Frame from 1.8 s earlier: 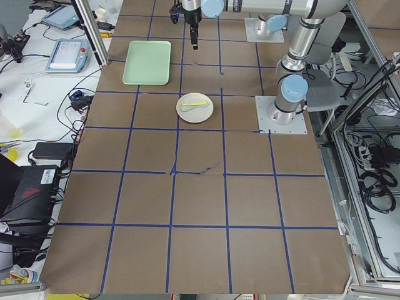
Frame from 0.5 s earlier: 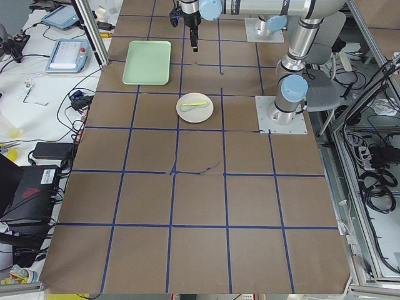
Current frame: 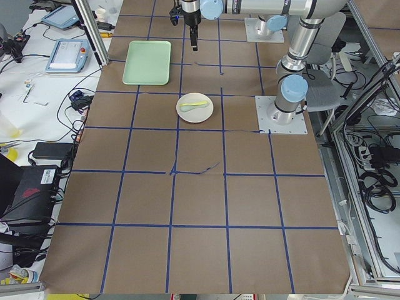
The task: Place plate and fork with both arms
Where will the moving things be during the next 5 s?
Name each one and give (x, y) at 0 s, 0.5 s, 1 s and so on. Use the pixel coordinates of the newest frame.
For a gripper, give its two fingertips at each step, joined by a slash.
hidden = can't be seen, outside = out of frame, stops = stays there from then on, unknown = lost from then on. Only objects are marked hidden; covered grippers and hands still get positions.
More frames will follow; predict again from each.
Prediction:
white round plate: (195, 107) (195, 107) (195, 107) (195, 107) (195, 107) (195, 107) (195, 108) (194, 109) (192, 106) (184, 95) (170, 79)
yellow fork: (194, 104) (194, 104) (194, 104) (194, 104) (194, 104) (194, 104) (194, 104) (194, 105) (192, 103) (183, 93) (171, 77)
pale green spoon: (193, 107) (193, 107) (193, 107) (193, 107) (193, 107) (193, 107) (193, 108) (193, 109) (191, 107) (183, 96) (171, 81)
robot's left gripper: (195, 51)/(196, 39) (196, 51)/(196, 39) (198, 52)/(198, 40) (193, 78)/(192, 65) (192, 111)/(192, 97) (197, 130)/(197, 116) (199, 131)/(200, 119) (197, 127)/(197, 124) (193, 122)/(193, 120) (187, 112)/(187, 112) (173, 92)/(173, 91)
robot's right gripper: (191, 2)/outside (191, 2)/outside (192, 5)/outside (193, 7)/outside (192, 8)/outside (191, 9)/(193, 1) stops

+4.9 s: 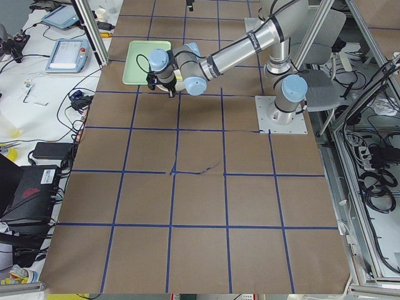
white round plate: (171, 80) (163, 71) (154, 63) (150, 59) stops
yellow fork: (171, 77) hidden hidden hidden hidden hidden hidden hidden (154, 58) stops
pale green spoon: (171, 81) hidden hidden hidden hidden hidden hidden hidden (154, 61) stops
robot's left gripper: (175, 94)/(175, 93) (161, 78)/(161, 77) (153, 72)/(153, 71) (152, 73)/(152, 72) (153, 72)/(153, 71) (148, 72)/(148, 59) (157, 77)/(160, 64) (168, 75)/(172, 63) stops
robot's right gripper: (191, 12)/(192, 4) (192, 14)/(193, 5) (193, 15)/(194, 6) (193, 15)/(194, 7) (193, 15)/(194, 7) (185, 15)/(186, 7) (172, 27)/(174, 19) (160, 42)/(162, 36) (154, 51)/(156, 47) (154, 56)/(155, 52) (154, 59)/(155, 55)

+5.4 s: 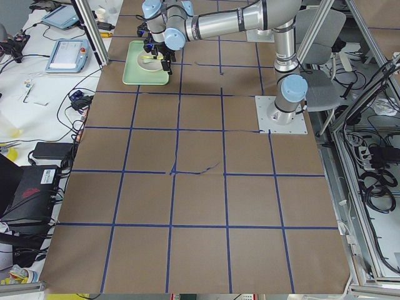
yellow fork: (154, 58) (153, 57) (153, 56) (153, 52) (152, 46) (151, 40) (151, 44) stops
robot's left gripper: (171, 75)/(174, 63) (171, 75)/(174, 63) (171, 75)/(175, 64) (172, 77)/(175, 65) (172, 78)/(176, 66) (175, 78)/(178, 66) (176, 79)/(179, 67) (176, 78)/(179, 67) (176, 71)/(179, 59) (185, 57)/(186, 45) (180, 54)/(180, 42)
robot's right gripper: (155, 60)/(156, 56) (155, 60)/(156, 57) (156, 59)/(156, 58) (154, 50)/(155, 49) (152, 39)/(153, 39) (154, 44)/(155, 44) (154, 48)/(154, 47) (155, 46)/(155, 42) (171, 30)/(172, 23) (185, 11)/(185, 3) outside

